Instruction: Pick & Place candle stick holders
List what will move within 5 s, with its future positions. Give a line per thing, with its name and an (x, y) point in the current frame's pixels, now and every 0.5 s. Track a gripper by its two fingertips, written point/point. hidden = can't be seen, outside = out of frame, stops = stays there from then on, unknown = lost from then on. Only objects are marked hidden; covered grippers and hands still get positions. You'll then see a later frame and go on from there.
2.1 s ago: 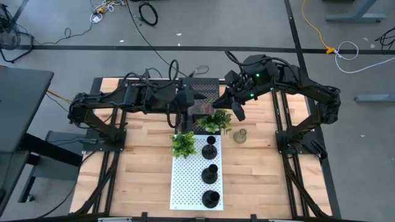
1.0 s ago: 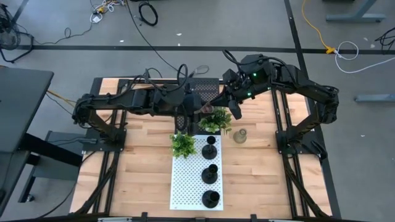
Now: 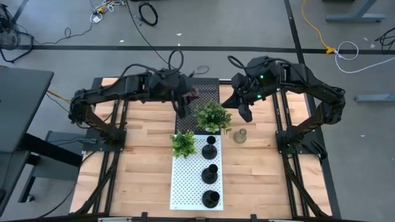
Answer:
pink ribbed glass candle holder: (189, 95) (169, 91) (161, 104) (169, 112) (177, 115) (182, 116) (184, 118) (185, 118) (187, 119) stops
robot's left gripper: (196, 91)/(198, 96) (177, 85)/(179, 90) (169, 97)/(171, 102) (177, 105)/(177, 110) (185, 107)/(186, 112) (190, 110)/(190, 114) (191, 113)/(191, 117) (191, 112)/(191, 116) (195, 113)/(195, 118) (195, 114)/(195, 119) (195, 116)/(195, 122)
robot's right gripper: (222, 107)/(222, 107) (231, 109)/(231, 109) (232, 109)/(232, 109) (232, 111)/(232, 111) (232, 114)/(232, 114) stops

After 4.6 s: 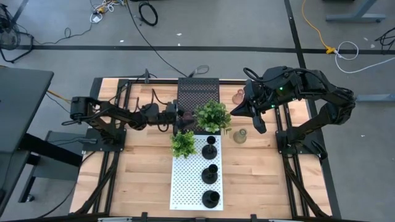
robot's left gripper: (195, 115)/(195, 121) (195, 115)/(195, 122) (194, 115)/(195, 121) (193, 113)/(193, 120) (193, 114)/(194, 121) (193, 113)/(194, 122) (192, 110)/(192, 120) (179, 100)/(178, 112) stops
robot's right gripper: (231, 114)/(231, 114) (231, 114)/(231, 114) (231, 114)/(231, 114) (231, 114)/(231, 114) (231, 114)/(231, 114) (231, 114)/(231, 114) (231, 114)/(231, 114) (233, 121)/(233, 121) (242, 136)/(242, 136) (245, 142)/(245, 141) (245, 142)/(247, 137)

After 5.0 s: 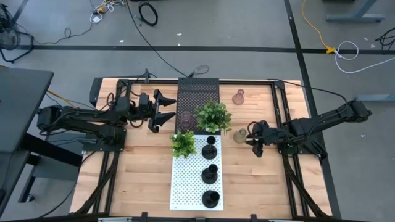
pale green glass candle holder: (240, 136) (240, 135) (239, 135) (236, 135) (234, 134) (233, 133) (235, 130) (238, 120) (238, 108) (220, 104) (208, 99)
robot's left gripper: (177, 102)/(176, 113) (177, 101)/(176, 113) (177, 101)/(176, 113) (177, 101)/(176, 113) (177, 101)/(176, 113) (177, 101)/(176, 113) (177, 101)/(176, 113) (178, 102)/(177, 114) (178, 100)/(177, 112) (182, 91)/(183, 103) (195, 91)/(196, 103)
robot's right gripper: (245, 142)/(247, 137) (243, 138)/(246, 131) (242, 134)/(246, 128) (238, 136)/(241, 129) (235, 133)/(238, 128) (234, 132)/(235, 130) (235, 131)/(236, 129) (242, 117)/(243, 115) (243, 103)/(244, 100) (221, 102)/(222, 99) (206, 96)/(207, 93)

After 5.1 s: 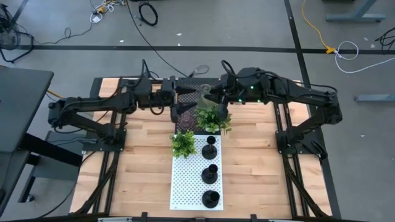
pale green glass candle holder: (206, 98) (200, 96) (196, 97) (196, 98) (197, 101) (197, 104) (191, 99) (186, 93) (185, 92) (185, 95) (186, 97)
robot's left gripper: (197, 91)/(198, 103) (198, 91)/(199, 103) (199, 94)/(199, 104) (199, 94)/(199, 105) (199, 95)/(199, 104) (198, 98)/(199, 103) (192, 91)/(193, 96) (187, 85)/(188, 89) (187, 84)/(189, 88) (189, 89)/(190, 92) (188, 93)/(190, 97)
robot's right gripper: (204, 95)/(205, 93) (198, 95)/(199, 93) (194, 95)/(195, 93) (194, 96)/(195, 94) (194, 96)/(195, 93) (197, 95)/(198, 92) (215, 95)/(215, 94) (227, 100)/(227, 100) (232, 111)/(232, 111) (239, 113)/(239, 113) (240, 112)/(240, 112)

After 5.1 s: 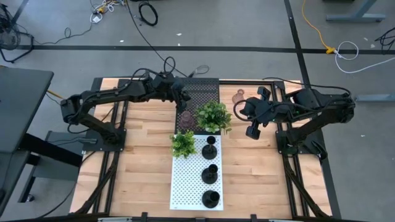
robot's left gripper: (189, 94)/(190, 97) (190, 95)/(192, 98) (190, 95)/(192, 98) (190, 96)/(192, 101) (189, 95)/(192, 100) (189, 93)/(192, 99) (190, 93)/(194, 100) (190, 90)/(194, 97) (182, 84)/(185, 93) (172, 86)/(174, 95) (170, 88)/(173, 97)
robot's right gripper: (240, 112)/(240, 112) (240, 112)/(240, 112) (240, 112)/(240, 112) (240, 112)/(240, 112) (240, 112)/(240, 112) (240, 112)/(240, 112) (240, 112)/(240, 112) (240, 112)/(240, 112) (246, 109)/(246, 109) (252, 102)/(252, 101) (244, 99)/(246, 97)

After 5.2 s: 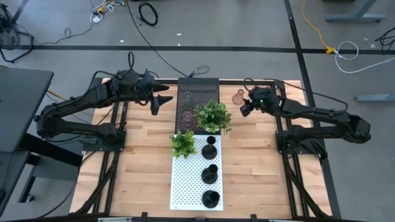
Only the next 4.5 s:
small pink glass candle holder: (238, 97) (238, 97) (238, 96) (238, 96) (238, 95) (235, 94) (235, 93) (235, 93) (234, 92) (230, 91)
robot's right gripper: (243, 99)/(248, 96) (236, 99)/(244, 94) (234, 97)/(242, 93) (236, 97)/(244, 94) (234, 95)/(243, 92) (235, 94)/(240, 92) (237, 94)/(238, 94) (233, 96)/(240, 93) (231, 90)/(241, 87) (225, 88)/(235, 85)

